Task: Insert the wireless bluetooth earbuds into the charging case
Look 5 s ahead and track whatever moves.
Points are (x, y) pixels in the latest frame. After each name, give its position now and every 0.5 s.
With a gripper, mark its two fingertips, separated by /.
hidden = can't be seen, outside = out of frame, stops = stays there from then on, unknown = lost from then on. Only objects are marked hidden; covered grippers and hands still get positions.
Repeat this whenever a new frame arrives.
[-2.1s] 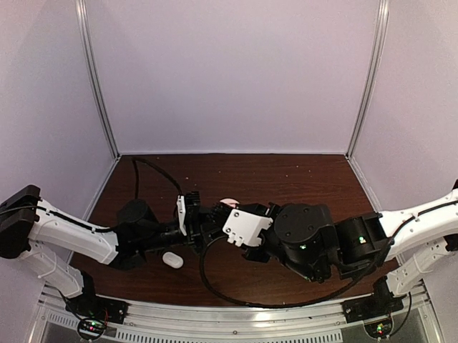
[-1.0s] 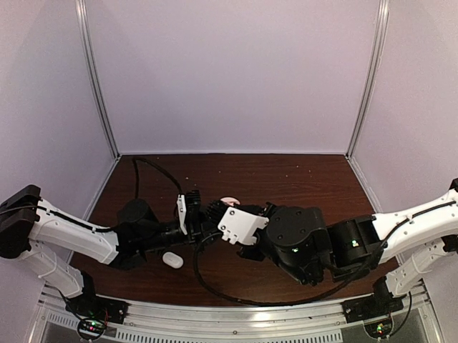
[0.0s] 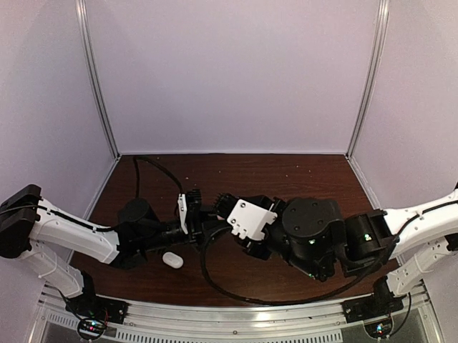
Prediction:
pink charging case: (228, 210) (233, 223) (237, 229) (240, 230) (242, 230) (243, 235) stops
robot's left gripper: (235, 212)/(237, 220) (240, 230)/(239, 239) (245, 238)/(243, 247) (247, 238)/(245, 247) (251, 236)/(249, 245) (248, 240)/(246, 249) (246, 246)/(244, 255) (246, 246)/(243, 255) (247, 243)/(245, 252) stops
robot's right gripper: (228, 218)/(240, 200) (238, 227)/(252, 191) (238, 247)/(245, 212) (236, 239)/(245, 208) (230, 239)/(239, 211) (238, 246)/(242, 216) (250, 248)/(250, 238) (247, 240)/(248, 235) (242, 240)/(243, 236) (244, 245)/(247, 224) (240, 255)/(241, 233)

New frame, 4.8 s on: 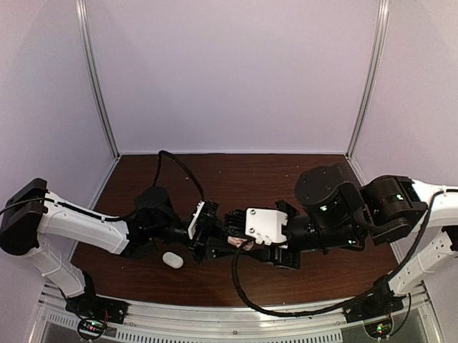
pink charging case: (241, 238) (241, 236) (240, 233) (241, 232) (244, 232) (246, 236) (249, 241) stops
robot's right gripper: (240, 253)/(242, 230) (239, 247)/(242, 225) (235, 241)/(240, 219) (232, 233)/(239, 211) (232, 243)/(238, 218) (241, 244)/(242, 227) (241, 252)/(243, 227) (239, 257)/(240, 231) (239, 255)/(240, 232) (241, 252)/(242, 231) (246, 257)/(247, 237)

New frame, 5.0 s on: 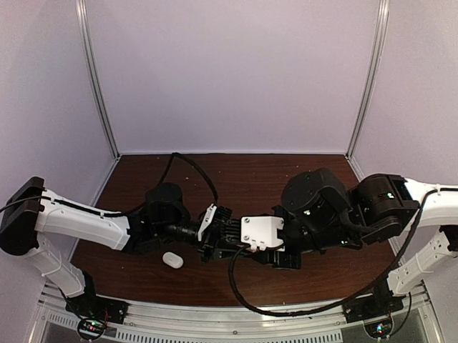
pink charging case: (248, 240) (244, 237) (240, 233) (237, 229) (235, 224) (233, 218) (228, 211) (206, 210) (184, 209) (170, 210) (175, 212)
robot's left gripper: (253, 245)/(251, 253) (253, 245)/(251, 253) (245, 236)/(243, 244) (245, 231)/(243, 239) (242, 229)/(241, 236) (240, 228)/(239, 235) (236, 213)/(236, 219) (229, 197)/(231, 200) (178, 207)/(182, 206) (172, 219)/(176, 218) (176, 221)/(180, 220)
robot's right gripper: (245, 257)/(246, 237) (248, 257)/(248, 235) (252, 240)/(258, 207) (239, 246)/(244, 218) (237, 245)/(240, 220) (235, 242)/(238, 220) (246, 250)/(257, 206) (252, 231)/(269, 188) (253, 233)/(272, 193) (254, 236)/(272, 197) (254, 236)/(272, 198)

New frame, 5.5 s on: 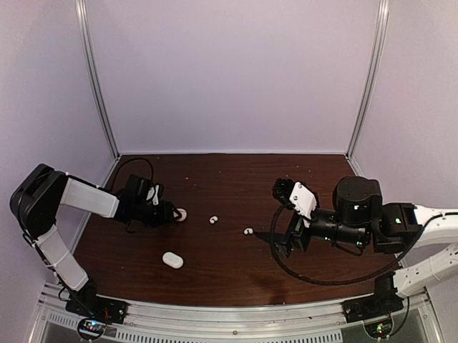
white charging case: (172, 260) (172, 260) (172, 260) (172, 260) (174, 260) (193, 234) (206, 211) (213, 199) hidden (340, 237) (339, 237)
robot's left gripper: (169, 220)/(181, 216) (159, 215)/(176, 212) (158, 251)/(180, 255) (161, 257)/(182, 263) (166, 256)/(184, 262) (179, 238)/(198, 239) (199, 207)/(216, 202) (206, 199)/(220, 190) (202, 198)/(216, 189) (195, 204)/(218, 197) (198, 201)/(220, 194)
robot's right gripper: (256, 232)/(274, 196) (257, 229)/(274, 198) (255, 231)/(270, 204) (258, 227)/(273, 200) (258, 227)/(273, 201) (247, 232)/(263, 218) (227, 216)/(242, 209) (212, 213)/(229, 205) (217, 204)/(238, 198) (293, 188)/(318, 197) (338, 217)/(360, 233)

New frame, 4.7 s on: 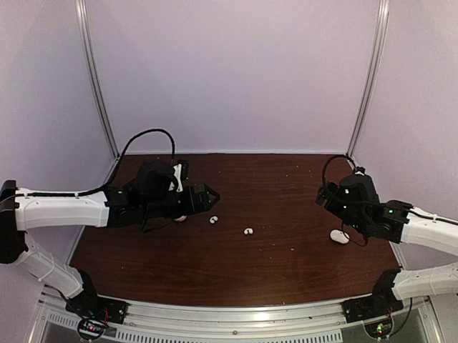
white charging case: (340, 237) (339, 237) (330, 232) (309, 225) (302, 222) (302, 222) (295, 221) (277, 221) (268, 227) (268, 229) (265, 219)
robot's left gripper: (195, 203)/(218, 197) (197, 202)/(220, 195) (195, 204)/(217, 197) (195, 203)/(217, 196) (198, 203)/(219, 199) (199, 201)/(220, 199) (186, 199)/(206, 196) (188, 194)/(205, 206) (192, 199)/(208, 222) (192, 197)/(205, 224) (207, 210)/(215, 253)
robot's right gripper: (319, 190)/(342, 204) (339, 224)/(361, 240) (324, 225)/(344, 237) (294, 221)/(312, 224) (295, 216)/(314, 211) (297, 224)/(312, 219) (294, 228)/(302, 225) (275, 222)/(280, 216) (268, 238)/(273, 223) (269, 240)/(275, 224) (264, 231)/(270, 217)

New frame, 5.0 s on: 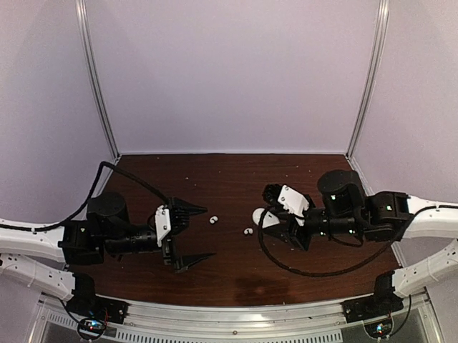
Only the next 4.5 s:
white charging case: (266, 218) (244, 244) (239, 258) (233, 267) (231, 270) (235, 252) (227, 219) (238, 220) (244, 219) (245, 218)
robot's left gripper: (207, 210)/(215, 253) (223, 244)/(221, 285) (229, 249)/(224, 278) (235, 253)/(229, 276) (235, 265)/(233, 273) (230, 245)/(230, 255) (227, 218)/(227, 227) (239, 223)/(238, 231) (245, 221)/(244, 229) (245, 222)/(245, 230)
robot's right gripper: (264, 231)/(270, 217) (247, 256)/(248, 249) (245, 267)/(245, 262) (240, 276)/(240, 271) (239, 278)/(238, 273) (247, 231)/(248, 219) (269, 209)/(275, 182) (255, 232)/(254, 210) (248, 236)/(248, 222) (248, 233)/(248, 222)

